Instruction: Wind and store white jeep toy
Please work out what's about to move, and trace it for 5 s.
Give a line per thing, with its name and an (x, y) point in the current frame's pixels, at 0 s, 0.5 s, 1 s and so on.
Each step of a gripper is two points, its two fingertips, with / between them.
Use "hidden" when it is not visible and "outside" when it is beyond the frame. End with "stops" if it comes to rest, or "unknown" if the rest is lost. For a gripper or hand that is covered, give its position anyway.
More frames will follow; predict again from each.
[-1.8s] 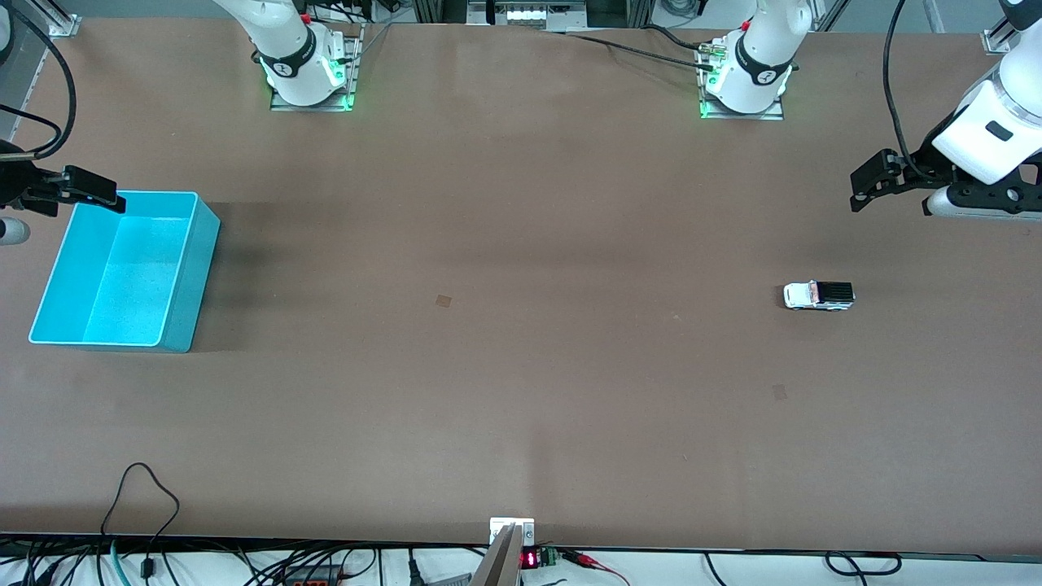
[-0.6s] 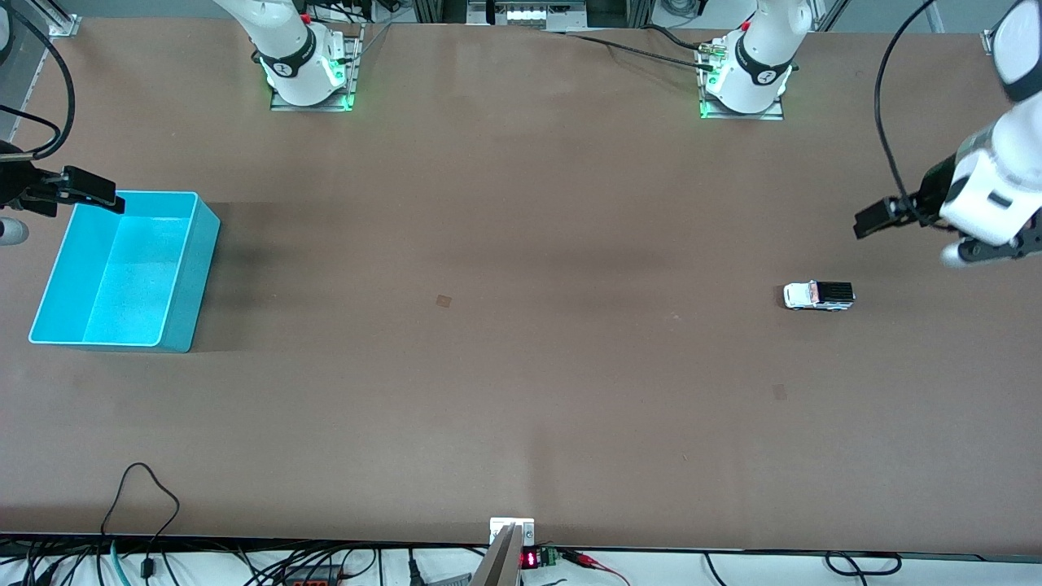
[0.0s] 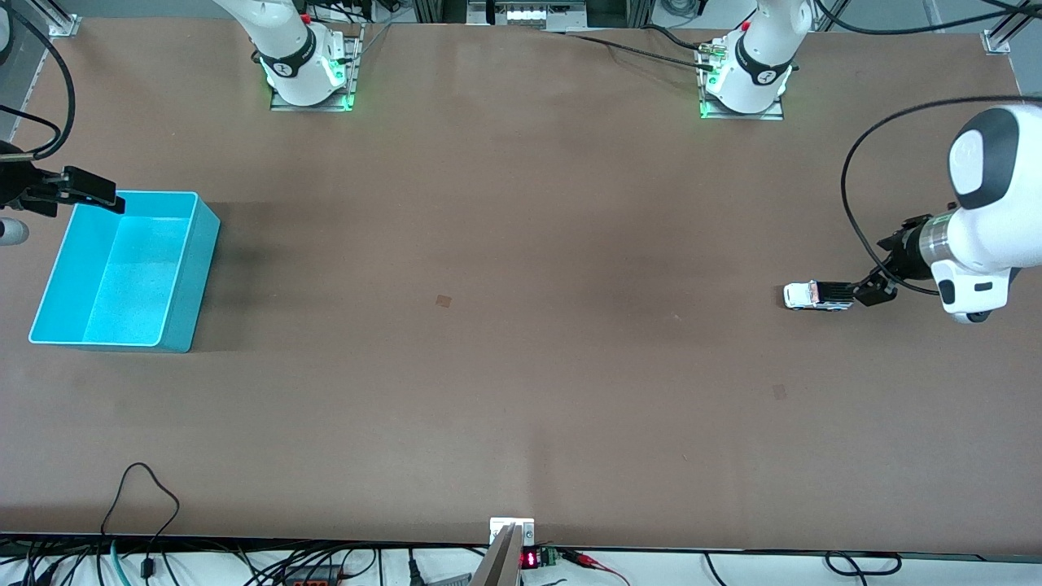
robot's left gripper: (853, 287)/(882, 247) (836, 294)/(846, 249) (847, 303)/(851, 259) (847, 310)/(846, 268) (840, 306)/(839, 264) (836, 309)/(835, 267) (833, 310)/(831, 269) (831, 308)/(828, 269) (829, 302)/(827, 277) (827, 301)/(824, 279) (818, 297)/(815, 275)

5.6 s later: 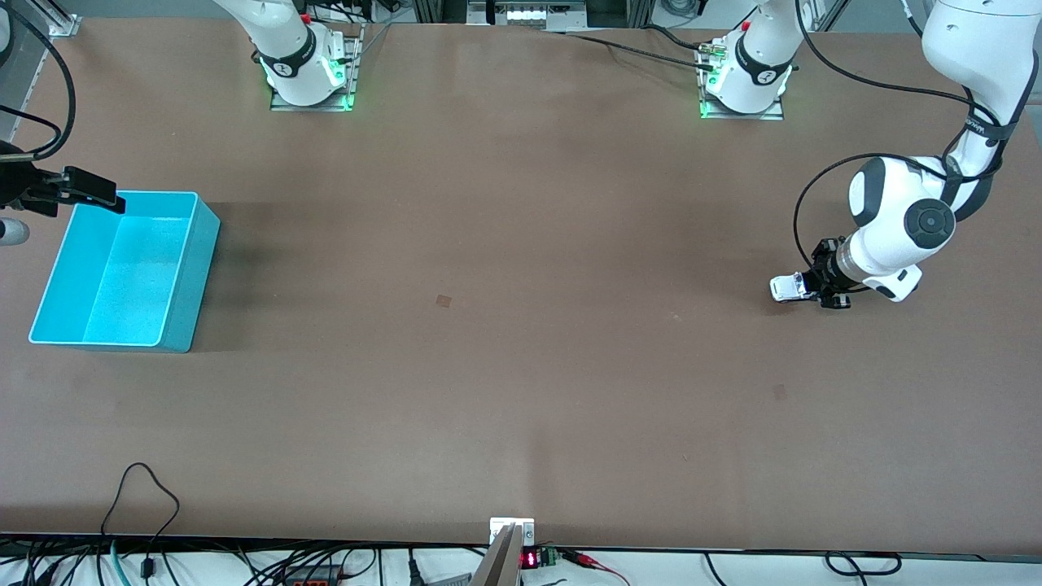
white jeep toy: (804, 286) (804, 286) (817, 285) (833, 283) (847, 281) (860, 279) (876, 277) (886, 276) (884, 275) (847, 275) (771, 275)
robot's left gripper: (815, 296)/(811, 275) (816, 296)/(812, 275) (827, 295)/(822, 274) (844, 293)/(839, 272) (860, 290)/(855, 269) (873, 289)/(869, 268) (889, 288)/(884, 267) (899, 287)/(894, 266) (899, 287)/(897, 252) (924, 284)/(924, 242) (924, 288)/(925, 245)

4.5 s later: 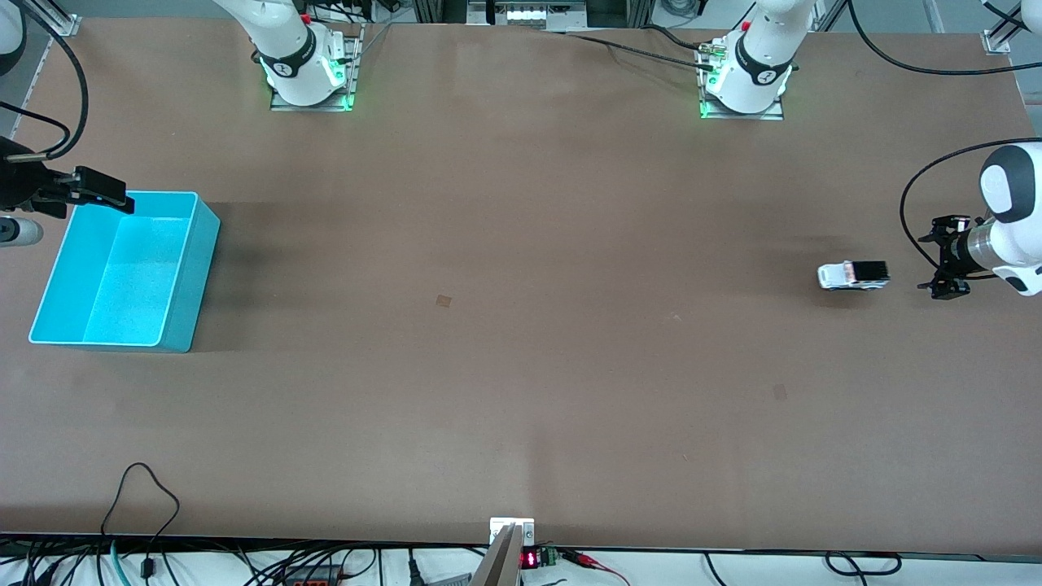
white jeep toy: (853, 275) (780, 275) (672, 275) (568, 275) (482, 274) (396, 274) (326, 273) (318, 273) stops
robot's left gripper: (923, 284)/(923, 242) (924, 287)/(925, 244) (916, 292)/(918, 249) (904, 297)/(908, 253) (890, 310)/(898, 265) (881, 312)/(910, 275) (880, 295)/(929, 278) (910, 265)/(975, 259) (861, 260)/(930, 260) (894, 240)/(967, 240) (892, 226)/(963, 227)
robot's right gripper: (67, 212)/(129, 207) (67, 212)/(129, 207) (67, 212)/(129, 208) (67, 213)/(128, 208) (66, 212)/(128, 208) (66, 212)/(128, 208) (65, 212)/(127, 208) (67, 215)/(128, 210) (81, 213)/(142, 201) (145, 222)/(197, 192) (200, 234)/(237, 194)

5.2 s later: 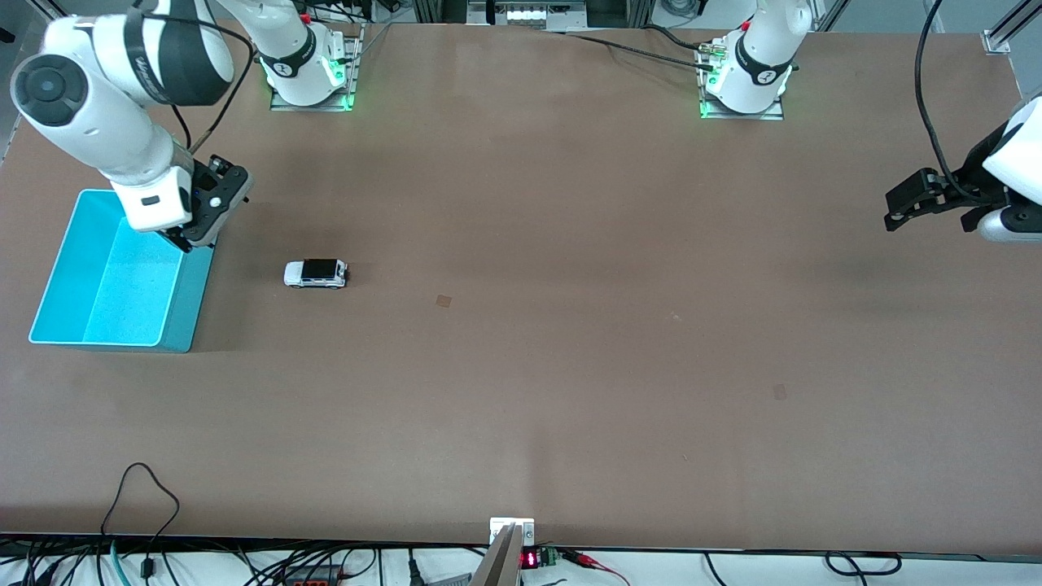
white jeep toy: (316, 273) (316, 273) (316, 273) (316, 273) (316, 273) (316, 273) (317, 273) (319, 272) (319, 272) (316, 274) (279, 264)
robot's right gripper: (209, 243)/(240, 202) (236, 259)/(258, 216) (265, 277)/(283, 235) (293, 289)/(308, 249) (306, 285)/(319, 246) (312, 281)/(324, 242) (315, 285)/(327, 247) (321, 286)/(329, 255) (323, 283)/(329, 262) (319, 287)/(327, 266) (277, 279)/(292, 259)

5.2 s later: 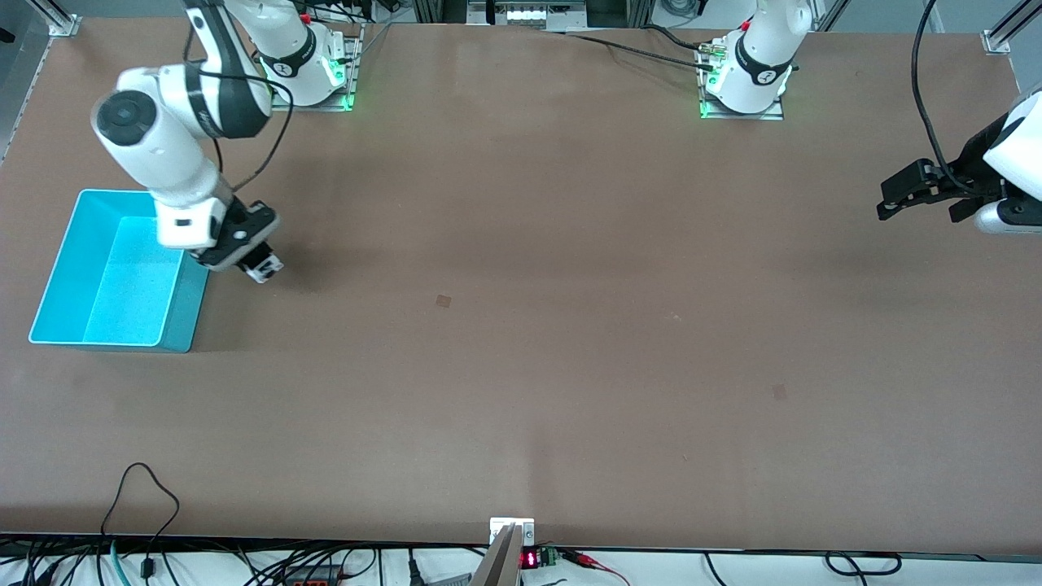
white jeep toy: (254, 256) (203, 247) (152, 238) (133, 242) (125, 254) (130, 262) (136, 267) stops
robot's right gripper: (243, 269)/(264, 251) (163, 255)/(191, 244) (109, 239)/(137, 234) (120, 253)/(146, 253) (110, 264)/(135, 265) (118, 274)/(142, 275) (124, 275)/(147, 276) (126, 275)/(149, 276) (128, 274)/(151, 275) (128, 275)/(152, 275) (118, 275)/(155, 276)

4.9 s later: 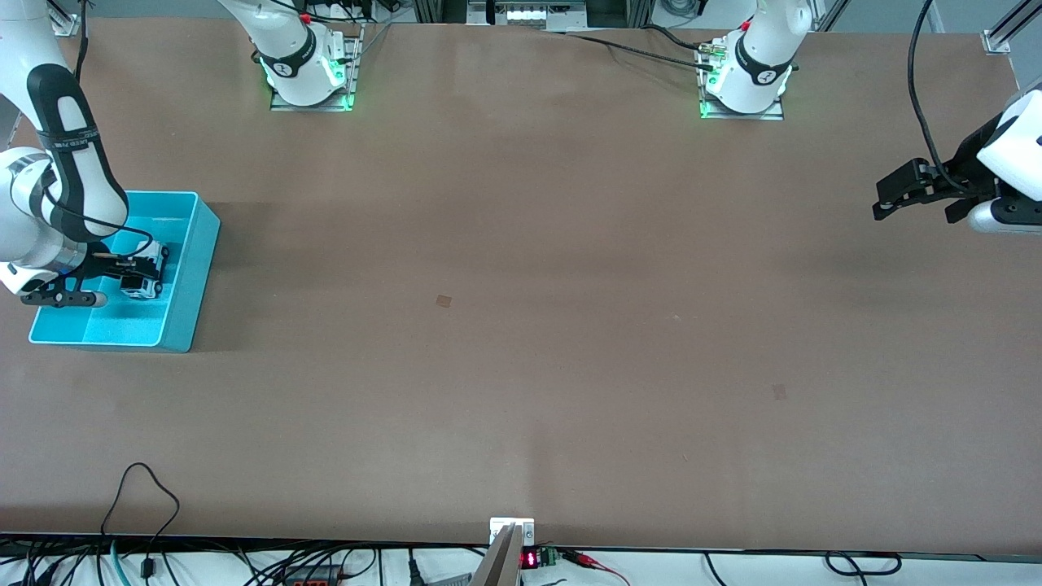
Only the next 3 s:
robot's right gripper: (121, 274)/(155, 275) (102, 282)/(146, 282) (77, 272)/(126, 270) (40, 249)/(98, 243) (30, 237)/(93, 231) (48, 204)/(113, 197) (75, 197)/(137, 196)

